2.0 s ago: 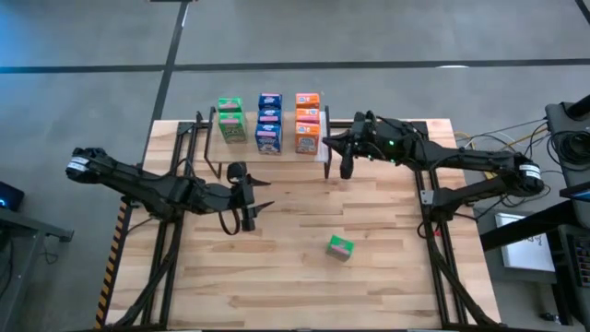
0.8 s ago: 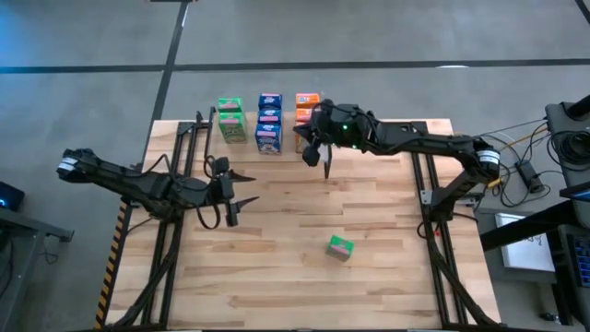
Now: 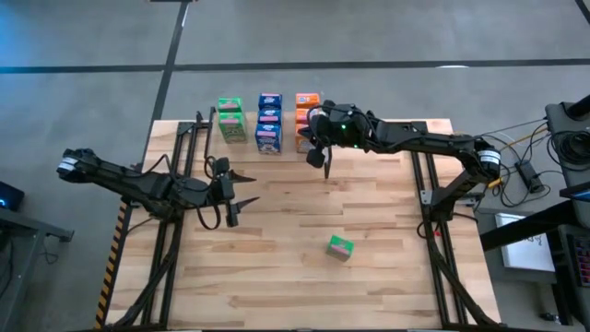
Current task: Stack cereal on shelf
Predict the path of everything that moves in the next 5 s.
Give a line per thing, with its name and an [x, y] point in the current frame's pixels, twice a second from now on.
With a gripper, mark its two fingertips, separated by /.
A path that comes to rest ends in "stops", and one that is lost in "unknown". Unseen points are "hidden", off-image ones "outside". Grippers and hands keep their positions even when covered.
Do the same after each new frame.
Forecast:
robot's left gripper: [256, 180]/[259, 196] [256, 180]/[259, 196] [256, 180]/[259, 196] [257, 179]/[260, 195] [262, 183]/[265, 198] [287, 206]/[288, 222] [309, 225]/[310, 241] [332, 233]/[331, 256] [346, 232]/[341, 254] [343, 235]/[339, 254] [341, 241]/[339, 252]
robot's right gripper: [298, 131]/[298, 131] [300, 130]/[300, 130] [327, 139]/[327, 139] [328, 156]/[328, 156] [327, 167]/[327, 167] [351, 221]/[351, 221] [371, 252]/[371, 252] [367, 254]/[367, 254] stops

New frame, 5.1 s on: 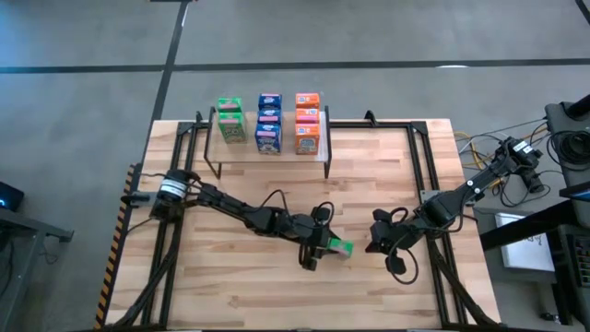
green cereal box: [339, 249] [302, 225] [255, 184] [235, 160] [233, 153] [234, 149] [235, 145] [234, 144] stops
robot's left gripper: [341, 242]/[339, 252] [308, 224]/[304, 235] [253, 172]/[255, 183] [229, 153]/[235, 162] [228, 143]/[234, 152] [231, 139]/[236, 148] [231, 136]/[237, 144] [229, 134]/[237, 146] [221, 127]/[230, 139] [228, 132]/[238, 141] [224, 137]/[236, 146]
robot's right gripper: [366, 254]/[366, 254] [361, 251]/[361, 251] [350, 244]/[350, 244] [348, 229]/[348, 229] [349, 212]/[349, 212] [348, 208]/[348, 208] stops

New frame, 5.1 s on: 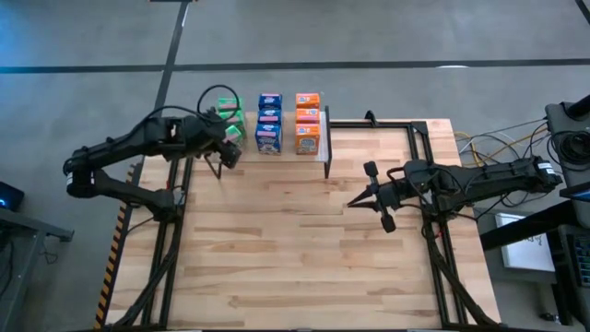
robot's left gripper: [222, 134]/[235, 144] [219, 133]/[232, 144] [218, 132]/[231, 144] [220, 129]/[234, 141] [214, 123]/[229, 134] [219, 131]/[233, 140] [220, 133]/[230, 144] [220, 137]/[227, 146] [222, 136]/[226, 146] [226, 133]/[228, 144] [226, 132]/[228, 143]

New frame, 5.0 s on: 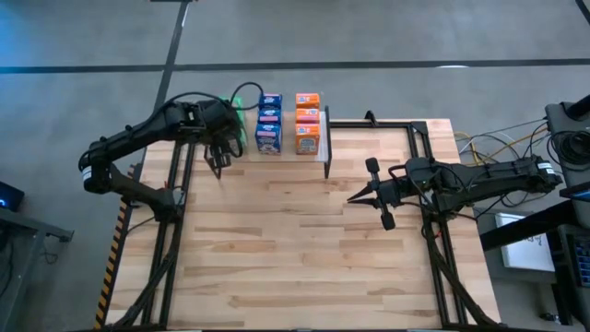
robot's left gripper: [226, 132]/[228, 143] [226, 129]/[228, 143] [222, 124]/[226, 138] [222, 142]/[226, 154] [219, 142]/[220, 145] [222, 140]/[223, 142] [211, 138]/[212, 140] [216, 136]/[217, 138] [215, 133]/[216, 136] [226, 149]/[227, 152] [220, 140]/[222, 143]

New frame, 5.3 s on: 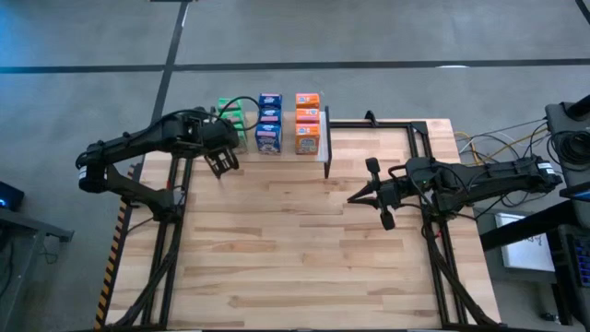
robot's left gripper: [219, 138]/[221, 140] [218, 134]/[219, 137] [222, 144]/[223, 146] [223, 144]/[224, 146] [224, 140]/[225, 143] [223, 138]/[224, 141] [236, 154]/[237, 156] [256, 186]/[256, 189] [248, 204]/[248, 206] [234, 200]/[234, 203] [229, 196]/[229, 198]
robot's right gripper: [347, 201]/[347, 201] [347, 201]/[347, 201] [347, 201]/[347, 201] [347, 201]/[347, 201] [347, 201]/[347, 201] [347, 201]/[347, 201] [347, 201]/[347, 201] [347, 202]/[347, 202] [347, 199]/[347, 199] [353, 199]/[353, 199] [371, 201]/[371, 201]

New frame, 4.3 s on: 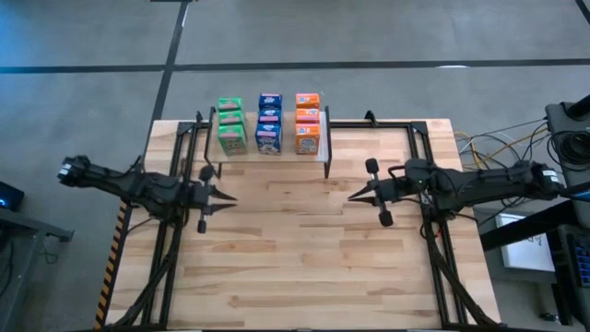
robot's left gripper: [238, 201]/[238, 204] [230, 199]/[230, 201] [227, 195]/[227, 198] [228, 194]/[228, 197] [233, 199]/[233, 201] stops
robot's right gripper: [347, 199]/[347, 199] [365, 201]/[365, 201] [378, 201]/[378, 201] [379, 202]/[379, 202] [371, 198]/[371, 198] stops

